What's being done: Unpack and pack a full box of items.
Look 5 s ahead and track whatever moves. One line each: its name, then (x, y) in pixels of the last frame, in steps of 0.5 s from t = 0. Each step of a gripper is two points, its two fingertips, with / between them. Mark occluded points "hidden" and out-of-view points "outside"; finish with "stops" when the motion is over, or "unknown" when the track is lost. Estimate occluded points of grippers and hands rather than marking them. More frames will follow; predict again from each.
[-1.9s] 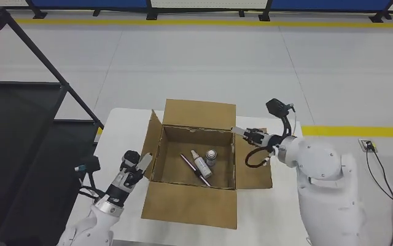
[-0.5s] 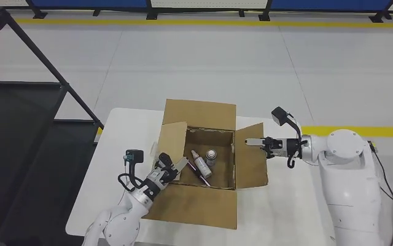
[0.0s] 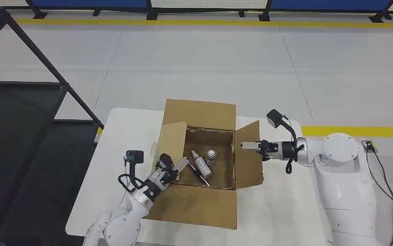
robot's left gripper: (166, 157)/(188, 159) (170, 159)/(192, 160) (169, 162)/(191, 159) (169, 163)/(190, 158) (167, 162)/(189, 157) (167, 161)/(189, 155) (163, 156)/(182, 154) (138, 163)/(146, 165) (126, 178)/(133, 179) (125, 173)/(126, 162) (114, 178)/(106, 162)
robot's right gripper: (242, 145)/(250, 154) (219, 142)/(226, 153) (207, 149)/(219, 155) (201, 151)/(217, 156) (200, 149)/(217, 155) (198, 149)/(216, 155) (201, 138)/(217, 145) (204, 129)/(216, 138) (212, 115)/(219, 126) (217, 113)/(219, 122) (229, 102)/(226, 113)

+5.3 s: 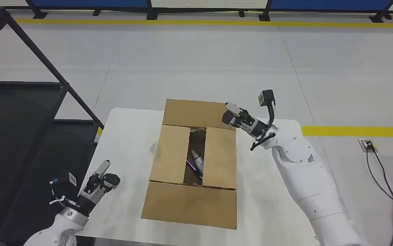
robot's left gripper: (115, 177)/(107, 160) (142, 161)/(136, 136) (147, 159)/(138, 132) (155, 152)/(143, 125) (149, 147)/(129, 123) (148, 155)/(128, 130) (155, 150)/(137, 125) (146, 163)/(131, 137) (145, 205)/(141, 178) (149, 210)/(140, 184) (155, 188)/(140, 161)
robot's right gripper: (227, 103)/(225, 114) (230, 108)/(228, 117) (235, 109)/(231, 119) (235, 110)/(232, 120) (235, 110)/(231, 120) (234, 110)/(230, 120) (236, 112)/(232, 122) (237, 106)/(235, 118) (238, 103)/(238, 117) (240, 101)/(244, 117) (233, 102)/(236, 119)

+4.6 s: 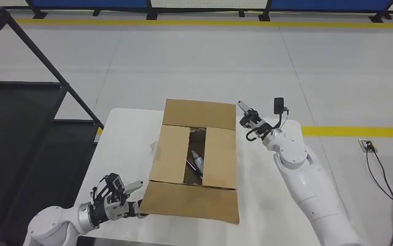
robot's left gripper: (150, 207)/(140, 181) (156, 183)/(139, 157) (162, 173)/(146, 148) (168, 167)/(157, 144) (171, 164)/(161, 141) (170, 160)/(158, 137) (126, 147)/(96, 126) (125, 151)/(99, 129) (144, 160)/(124, 136) (154, 155)/(135, 131) (152, 146)/(142, 133)
robot's right gripper: (239, 101)/(244, 118) (234, 101)/(235, 118) (238, 100)/(233, 113) (222, 116)/(226, 127) (215, 123)/(222, 143) (213, 130)/(219, 150) (212, 133)/(220, 151) (212, 133)/(219, 151) (212, 138)/(220, 154) stops

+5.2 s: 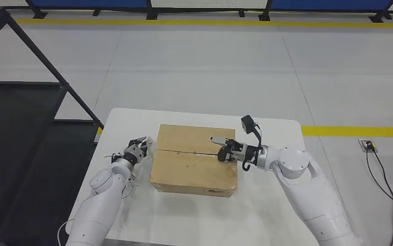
strip of clear tape: (152, 147) (146, 146) (139, 145) (133, 143) (113, 145) (112, 139) (113, 136) (120, 132) (129, 128) (138, 127) (165, 129)
robot's left gripper: (149, 141)/(144, 135) (138, 136)/(136, 134) (125, 136)/(124, 135) (110, 134)/(110, 134) (95, 134)/(95, 134) (92, 124)/(92, 123) (98, 121)/(97, 121) (107, 117)/(106, 117) (110, 108)/(110, 108) (126, 109)/(126, 109) (155, 110)/(154, 110)
robot's right gripper: (212, 137)/(220, 154) (212, 136)/(220, 153) (213, 136)/(220, 153) (215, 135)/(222, 153) (214, 135)/(221, 153) (213, 138)/(220, 156) (215, 139)/(221, 157) (216, 136)/(221, 152) (200, 146)/(215, 141) (188, 153)/(206, 140) (173, 166)/(197, 137)

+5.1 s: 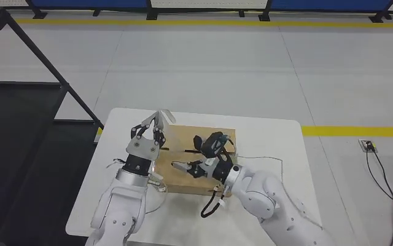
strip of clear tape: (170, 129) (174, 130) (175, 126) (176, 126) (177, 127) (180, 132) (174, 145) (173, 143) stops
robot's left gripper: (159, 111)/(158, 111) (163, 111)/(162, 111) (164, 109)/(155, 106) (171, 117)/(133, 104) (164, 122)/(120, 107) (156, 137)/(110, 117) (155, 156)/(117, 127) (145, 158)/(107, 132) (143, 152)/(117, 136) (140, 151)/(122, 139) (135, 151)/(126, 145)
robot's right gripper: (172, 166)/(197, 138) (182, 147)/(183, 144) (189, 142)/(189, 141) (196, 132)/(196, 132) (201, 127)/(201, 127) (205, 134)/(205, 134) (204, 144)/(204, 144) (204, 141)/(204, 141) (205, 139)/(205, 139) (210, 139)/(210, 138) (213, 139)/(213, 138)

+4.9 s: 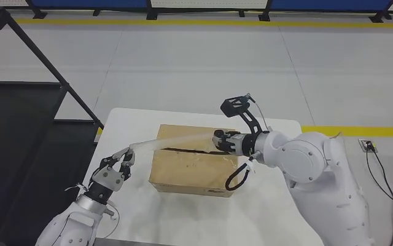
strip of clear tape: (173, 141) (173, 143) (173, 145) (174, 146) (175, 151) (174, 151) (173, 152) (174, 153) (176, 154) (180, 151) (181, 151)
robot's left gripper: (135, 151)/(127, 145) (130, 149)/(130, 148) (128, 147)/(128, 147) (132, 149)/(132, 149) (138, 157)/(138, 157) (134, 157)/(134, 157) (134, 158)/(133, 157) (136, 160)/(136, 160) (143, 168)/(133, 153) (141, 166)/(128, 150) (140, 165)/(128, 149)
robot's right gripper: (212, 139)/(212, 139) (214, 141)/(214, 141) (215, 143)/(215, 143) (214, 151)/(214, 150) (213, 156)/(213, 155) (210, 158)/(211, 158) (207, 159)/(208, 159) (209, 158)/(209, 158) stops

